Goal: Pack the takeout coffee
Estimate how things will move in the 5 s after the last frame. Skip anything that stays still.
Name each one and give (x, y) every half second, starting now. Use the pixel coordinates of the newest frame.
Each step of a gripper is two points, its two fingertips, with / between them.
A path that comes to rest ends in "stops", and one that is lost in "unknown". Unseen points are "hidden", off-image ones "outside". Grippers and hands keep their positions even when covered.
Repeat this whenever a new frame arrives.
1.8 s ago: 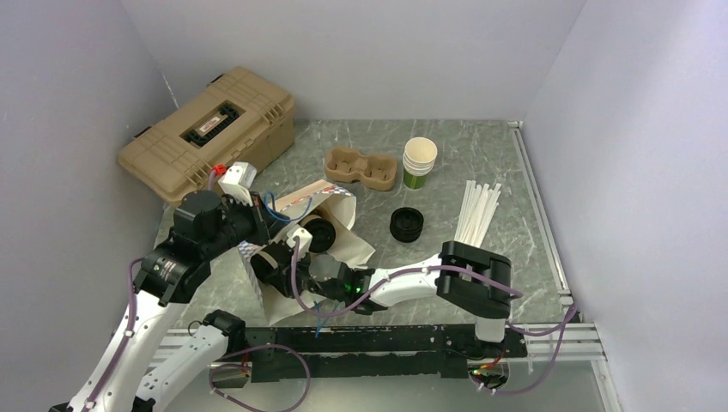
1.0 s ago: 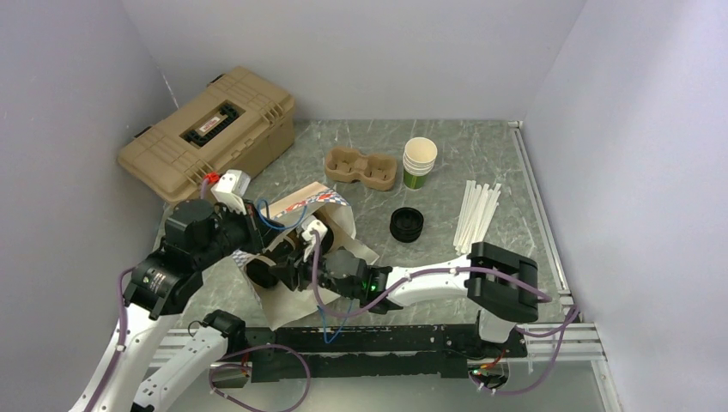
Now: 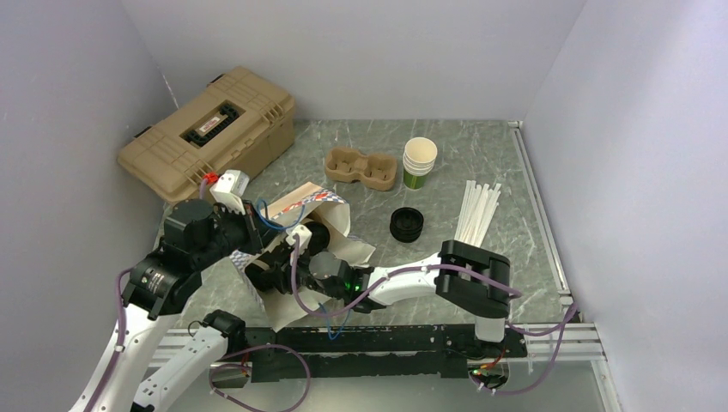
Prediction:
black lidded coffee cup: (263, 272) (263, 272) (265, 273) (267, 273) (265, 279) (267, 271) (268, 263) (277, 257) (281, 254) (276, 263) (290, 252)
robot's right gripper: (262, 274)/(269, 266) (265, 269)/(265, 269) (266, 268)/(272, 261) (263, 282)/(275, 267) (251, 291)/(270, 266) (266, 273)/(270, 269) (280, 267)/(280, 267) (287, 260)/(287, 260) (301, 253)/(301, 253) (291, 268)/(291, 268) (305, 258)/(305, 258)

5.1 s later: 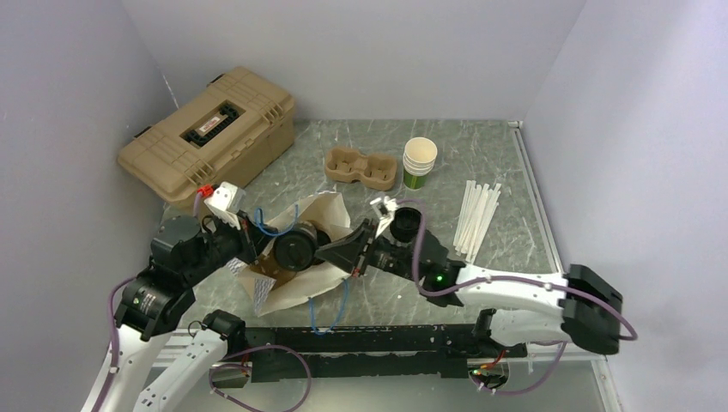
checkered paper bag with blue handles: (293, 253) (282, 240) (278, 240) (280, 238) stops
black lidded coffee cup: (296, 247) (345, 233) (373, 254) (361, 280) (354, 279) (353, 279) (353, 279) (353, 279) (352, 279) (350, 280) (346, 282)
white coffee cup with black lid: (314, 240) (304, 236) (288, 230) (290, 225) (293, 223) stops
robot's left gripper: (276, 229)/(276, 229) (263, 221)/(263, 221) (247, 216)/(247, 216) (254, 213)/(254, 213) stops
robot's right gripper: (316, 250)/(316, 250) (368, 239)/(368, 239) (396, 257)/(396, 257) (374, 281)/(375, 281) (374, 274)/(382, 279) (364, 263)/(390, 259) (355, 279)/(378, 267) (367, 268)/(373, 265) (366, 269)/(370, 267) (363, 270)/(363, 270) (360, 272)/(360, 272)

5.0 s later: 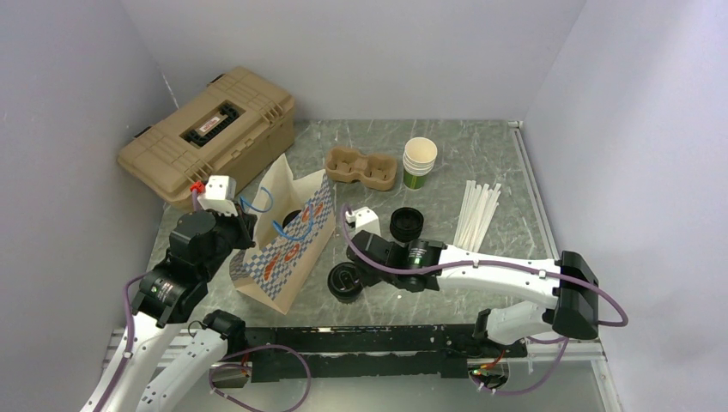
black lidded coffee cup: (346, 282) (335, 290) (330, 293) (336, 293) (330, 292) (323, 292) (326, 294) (329, 294) (331, 291) (338, 282) (353, 258)
robot's right gripper: (359, 272)/(359, 272) (352, 280)/(352, 280) (346, 284)/(346, 284) (354, 283)/(359, 280) (349, 277)/(362, 270) (326, 290)/(352, 272) (319, 296)/(348, 274) (314, 296)/(342, 274) (319, 291)/(342, 273) (326, 287)/(348, 271) (346, 256)/(370, 238)

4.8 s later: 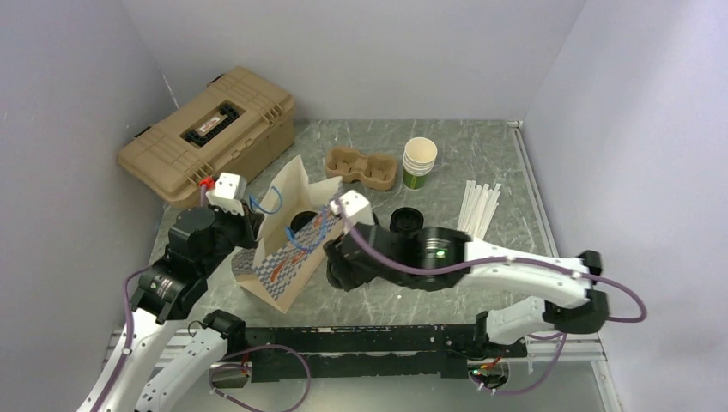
checkered paper bag with blue handles: (288, 236) (299, 213) (305, 215) (308, 227) (308, 252) (309, 268) (307, 273) (303, 266) (301, 251) (298, 222) (287, 213)
black lidded coffee cup: (347, 269) (363, 241) (342, 228) (317, 236) (307, 272) (303, 273) (303, 272) (294, 265) (287, 258) (282, 249) (275, 241)
white coffee cup with black lid: (305, 225) (310, 204) hidden hidden (337, 239) (336, 256) (338, 259) (330, 251) (324, 240) (319, 225) (305, 220)
brown cardboard cup carrier: hidden (291, 217) (299, 222) (309, 229) (318, 244) (315, 254) (317, 257) (309, 250) (302, 244) (295, 239) (287, 233)
robot's left gripper: (262, 214)/(262, 214) (272, 190)/(272, 190) (281, 188)/(281, 188) (284, 196)/(284, 196) (284, 205)/(284, 205) (284, 214)/(284, 214) (280, 228)/(280, 228) (281, 226)/(281, 226) (283, 205)/(283, 205) (269, 184)/(269, 184) (254, 182)/(254, 182)
robot's right gripper: (337, 268)/(361, 250) (372, 243)/(393, 220) (364, 217)/(388, 193) (308, 241)/(330, 217) (300, 276)/(317, 251) (301, 297)/(317, 272) (292, 286)/(309, 262) (284, 279)/(300, 256) (289, 270)/(303, 246) (282, 262)/(295, 239) (276, 261)/(288, 239)

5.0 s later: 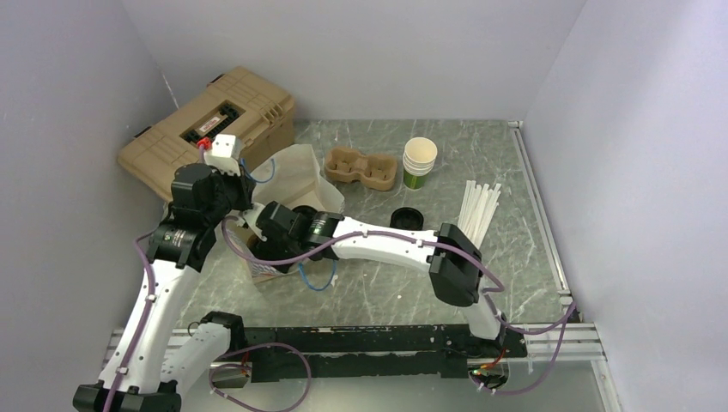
checkered paper bag with blue handles: (287, 213) (283, 214) (295, 217) (293, 220) (292, 222) (302, 219) (299, 234) (301, 245) (311, 249) (313, 241) (307, 232)
black lidded coffee cup: (275, 241) (282, 242) (285, 241) (291, 236) (293, 235) (302, 240) (287, 241) (285, 249) (292, 262) (293, 258) (289, 247)
white coffee cup with black lid: (305, 220) (312, 221) (321, 216) (317, 213) (313, 211) (323, 211) (328, 228) (329, 237) (334, 246) (330, 237) (322, 226)
brown cardboard cup carrier: (287, 233) (288, 233) (294, 231) hidden hidden (308, 229) (309, 225) (309, 231) (314, 245) hidden hidden
robot's left gripper: (254, 182)/(254, 182) (257, 185)/(257, 185) (264, 184)/(264, 184) (266, 182)/(266, 182) (266, 197)/(266, 197) (268, 193)/(268, 193) (278, 185)/(278, 185) (279, 192)/(279, 192) (282, 210)/(282, 210) (288, 201)/(288, 201) (284, 198)/(284, 198)
robot's right gripper: (276, 261)/(288, 239) (284, 261)/(297, 240) (294, 257)/(313, 229) (307, 243)/(329, 213) (317, 180)/(353, 156) (346, 196)/(382, 173) (411, 224)/(449, 213) (431, 239)/(468, 238) (437, 226)/(472, 228) (451, 219)/(476, 223) (470, 220)/(486, 227)

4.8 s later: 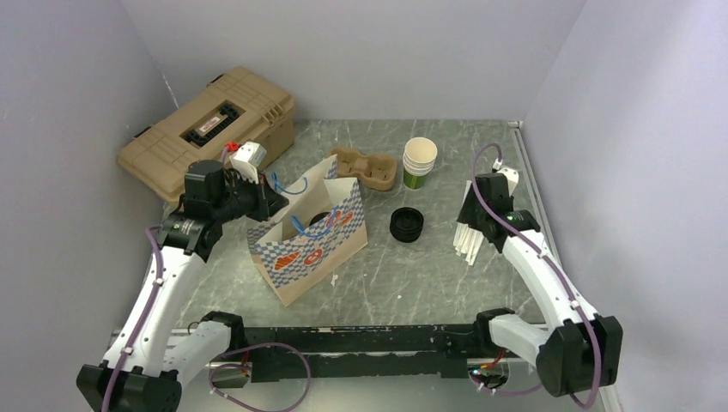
white wrapped straw: (480, 220) (480, 220) (480, 220) (480, 220) (482, 214) (478, 191) (433, 156) (363, 132) (304, 123) (293, 157) (295, 160)
robot's right gripper: (466, 215)/(484, 221) (471, 223)/(484, 230) (474, 225)/(479, 228) (471, 224)/(483, 230) (480, 223)/(481, 224) (473, 202)/(474, 202) (432, 173)/(433, 173) (363, 153)/(364, 153) (304, 144)/(305, 143) (301, 179)/(302, 178) (296, 178)/(300, 174)

